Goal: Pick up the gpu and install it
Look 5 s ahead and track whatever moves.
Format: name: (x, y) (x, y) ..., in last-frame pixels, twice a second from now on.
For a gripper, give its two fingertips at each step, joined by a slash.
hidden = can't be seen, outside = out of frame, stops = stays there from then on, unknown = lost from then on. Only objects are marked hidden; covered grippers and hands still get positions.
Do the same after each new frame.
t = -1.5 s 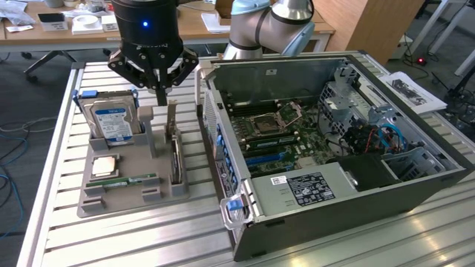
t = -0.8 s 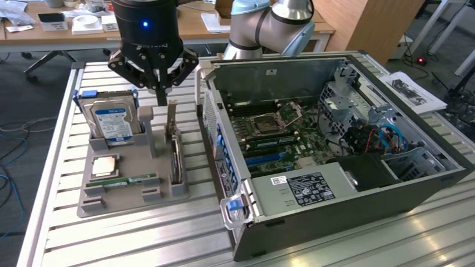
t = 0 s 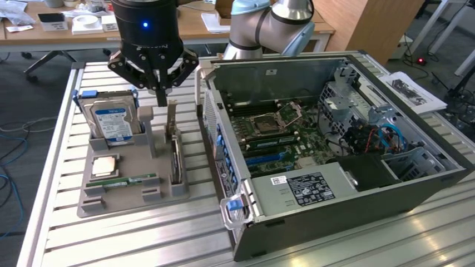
gripper: (163, 104)/(163, 104) (163, 104)/(163, 104) (163, 104)/(163, 104) (169, 104)/(158, 105) (174, 103)/(152, 105) (176, 103)/(150, 105) (176, 106)/(151, 108) (177, 110)/(151, 112) (177, 114)/(152, 116) (177, 117)/(153, 119) (178, 121)/(154, 123)

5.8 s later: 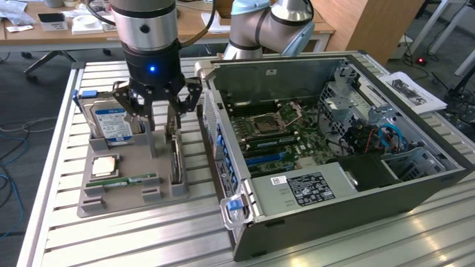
gripper: (178, 126)/(155, 128) (179, 129)/(155, 131) (179, 132)/(156, 134) (179, 136)/(157, 138) (179, 138)/(157, 140) (180, 139)/(157, 142) (180, 140)/(158, 143) (180, 141)/(158, 143) (182, 140)/(161, 143) stops

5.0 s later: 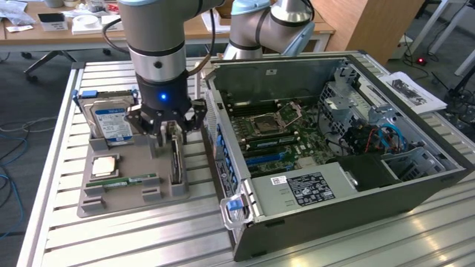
gripper: (185, 142)/(163, 144) (185, 145)/(163, 147) (185, 147)/(164, 149) (185, 149)/(164, 151) (185, 150)/(164, 153) stops

